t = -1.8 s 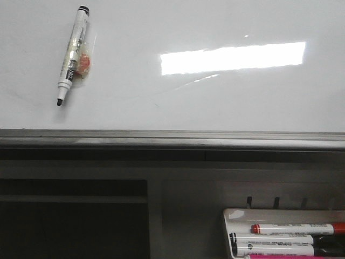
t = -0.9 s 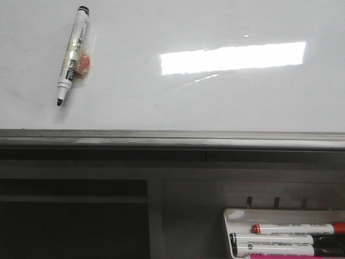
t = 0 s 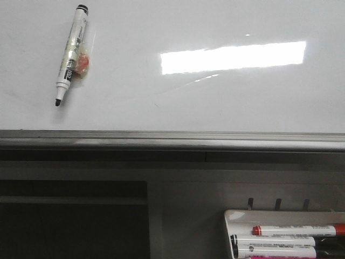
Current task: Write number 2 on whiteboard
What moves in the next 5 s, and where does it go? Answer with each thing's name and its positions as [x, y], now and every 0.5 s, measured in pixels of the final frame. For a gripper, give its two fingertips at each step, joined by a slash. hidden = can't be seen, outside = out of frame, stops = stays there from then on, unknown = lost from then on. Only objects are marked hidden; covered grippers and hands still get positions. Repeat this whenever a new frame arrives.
black-tipped white marker with taped red magnet: [73, 55] [73, 55] [73, 55] hidden hidden hidden hidden hidden hidden [88, 0] [132, 0]

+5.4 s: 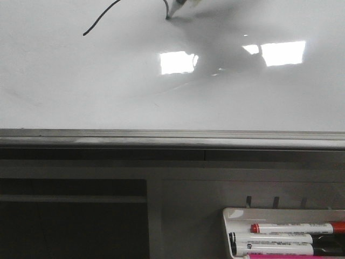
black-tipped white marker with taped red magnet: [188, 0] [117, 77] [219, 47] [280, 30] hidden hidden hidden hidden hidden [3, 0] [34, 1]
black robot gripper: outside [107, 78]/[125, 75] [209, 45]/[229, 42] [271, 26]/[291, 23] outside outside outside outside outside [26, 3]/[12, 8] [47, 15]/[34, 21]

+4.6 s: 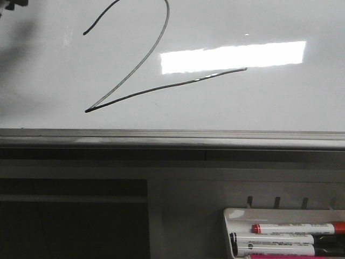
black-tipped white marker with taped red magnet: [3, 0] [42, 2] [62, 6] [67, 8] [64, 7] [65, 7] [69, 8] [72, 10] [75, 11] [79, 11] [82, 15]
black robot gripper: [26, 3]/[12, 8] [53, 18]/[39, 24] [73, 28]/[60, 35] [78, 30]/[66, 37] [75, 29]/[63, 37] [78, 30]/[64, 37] [79, 29]/[59, 37] [80, 27]/[54, 37] [80, 27]/[50, 37] [79, 29]/[46, 39] outside

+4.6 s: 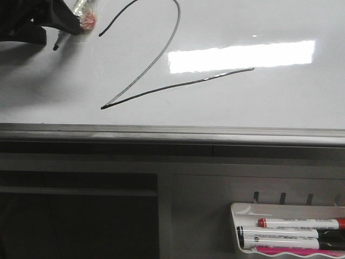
black-tipped white marker with taped red magnet: [80, 11] [82, 16] [83, 21] [85, 25] [85, 25] [85, 25] [85, 25] [85, 25] [85, 25] [84, 25] [82, 26]

